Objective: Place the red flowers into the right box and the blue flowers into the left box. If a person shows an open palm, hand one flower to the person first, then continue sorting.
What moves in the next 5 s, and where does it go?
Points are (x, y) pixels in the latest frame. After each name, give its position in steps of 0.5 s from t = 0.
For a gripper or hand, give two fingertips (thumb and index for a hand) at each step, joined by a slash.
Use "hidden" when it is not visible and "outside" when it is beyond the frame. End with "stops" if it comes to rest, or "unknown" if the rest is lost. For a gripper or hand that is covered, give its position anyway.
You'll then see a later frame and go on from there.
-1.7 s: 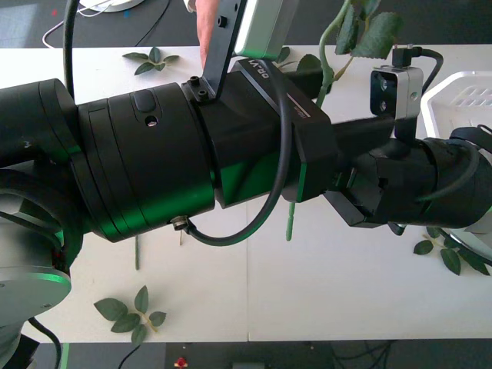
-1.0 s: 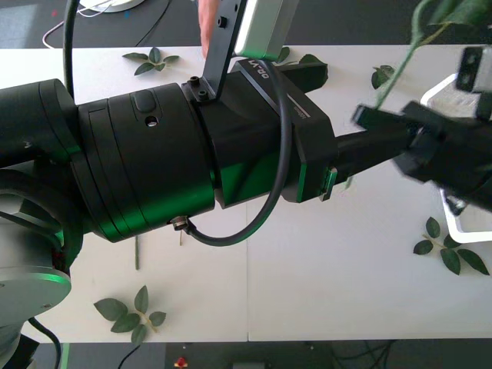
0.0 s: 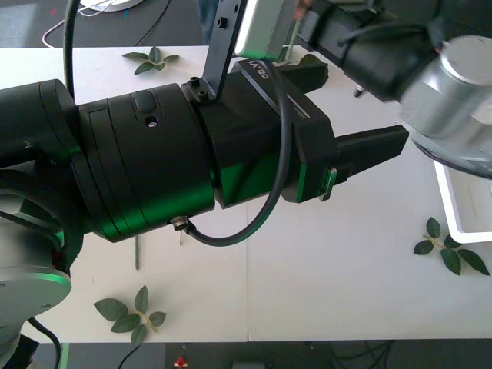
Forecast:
red rose with pale leaves: (134, 184) (134, 184) (134, 184) (134, 184) (134, 184) (134, 184) (134, 184) (134, 184) (131, 182) (120, 167) (108, 152)
human hand: (307, 3)/(299, 17) outside outside outside outside outside outside outside outside outside (265, 0)/(245, 65)
robot's left gripper: (394, 132)/(324, 75) (394, 133)/(324, 75) (394, 133)/(324, 75) (355, 118)/(291, 67) (141, 92)/(90, 103) (129, 146)/(83, 164) (124, 170)/(81, 181) (151, 179)/(110, 182) (150, 180)/(120, 182) (131, 181)/(131, 181) (107, 151)/(106, 151)
robot's right gripper: outside outside outside outside (325, 49)/(351, 41) (419, 110)/(422, 84) outside/(481, 113) stops

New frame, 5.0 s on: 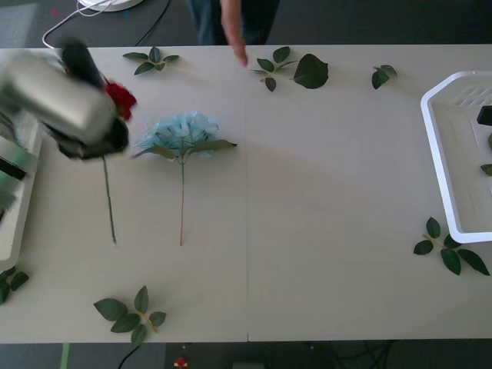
red rose with pale leaves: (108, 152) (104, 116) (134, 73) (238, 60) (311, 61) (329, 71) (344, 80) (344, 79) (339, 80) (337, 76) (327, 62)
human hand: (265, 0)/(245, 65) (264, 10)/(234, 76) (258, 14)/(220, 80) (254, 21)/(214, 83) (255, 34)/(213, 91) (258, 51)/(217, 103) (261, 66)/(220, 114) (264, 64)/(221, 113) (265, 62)/(223, 110) (263, 44)/(224, 95) outside
robot's left gripper: (107, 151)/(106, 151) (66, 121)/(66, 121) (130, 66)/(130, 66) (259, 37)/(259, 37) (330, 78)/(329, 78) (332, 80)/(331, 80) (354, 82)/(354, 82) (354, 82)/(354, 82) (351, 82)/(351, 81) (375, 93)/(331, 72) (380, 96)/(328, 70)
robot's right gripper: outside/(483, 114) outside/(483, 115) outside/(481, 118) outside/(474, 133) (459, 162)/(418, 125) (422, 155)/(388, 122) (361, 157)/(336, 130) (332, 151)/(321, 138) (322, 146)/(322, 145) (322, 143)/(322, 143) (325, 88)/(325, 88)

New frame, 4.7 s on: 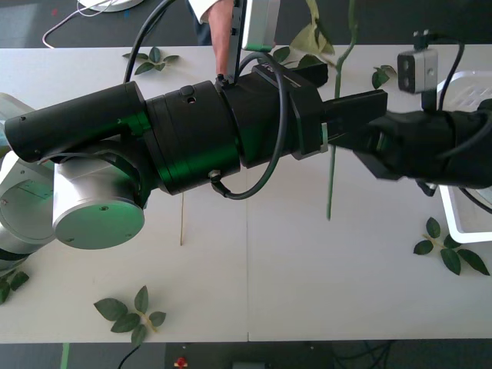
red rose with pale leaves: (337, 72) (321, 55) (306, 37) (294, 24) (291, 23) hidden hidden hidden hidden hidden hidden
human hand: (261, 32)/(224, 86) outside outside outside outside outside outside outside outside outside (269, 0)/(247, 47)
robot's left gripper: (380, 96)/(328, 70) (380, 96)/(328, 70) (380, 96)/(328, 70) (380, 96)/(328, 70) (380, 96)/(328, 70) (380, 96)/(328, 70) (374, 106)/(324, 79) (220, 109)/(172, 114) (179, 134)/(134, 159) (184, 166)/(144, 178) (193, 189)/(153, 188)
robot's right gripper: (321, 129)/(321, 129) (327, 66)/(327, 66) (314, 10)/(314, 10) outside outside outside outside (271, 12)/(304, 11) (326, 44)/(340, 36) (440, 114)/(432, 82) (449, 128)/(437, 94)

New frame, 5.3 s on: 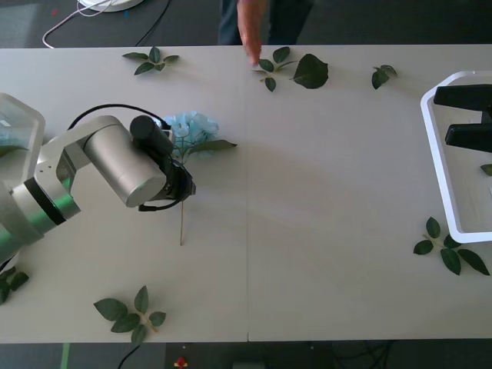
blue hydrangea: (183, 165) (177, 160) (169, 149) (133, 103) (91, 52) hidden hidden hidden hidden hidden hidden
human hand: (283, 0)/(254, 65) (306, 18)/(262, 82) (321, 31)/(266, 94) (323, 33)/(267, 95) (303, 26)/(258, 78) (255, 14)/(233, 42) (216, 4)/(213, 13) outside outside outside outside
robot's left gripper: (192, 189)/(153, 187) (182, 182)/(160, 181) (172, 179)/(172, 179) (140, 134)/(140, 134) outside outside outside outside outside outside outside

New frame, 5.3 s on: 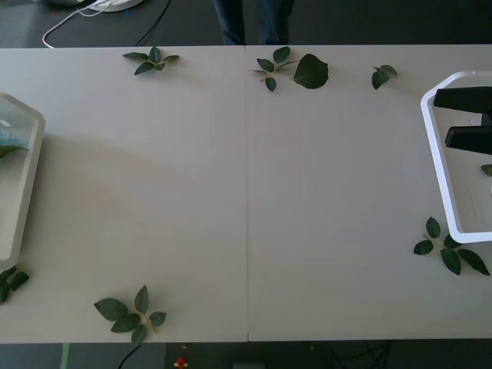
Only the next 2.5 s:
robot's left gripper: outside (142, 88)/(97, 63) (123, 137)/(82, 106) (109, 159)/(77, 101) (91, 195)/(61, 147) (107, 207)/(90, 156)

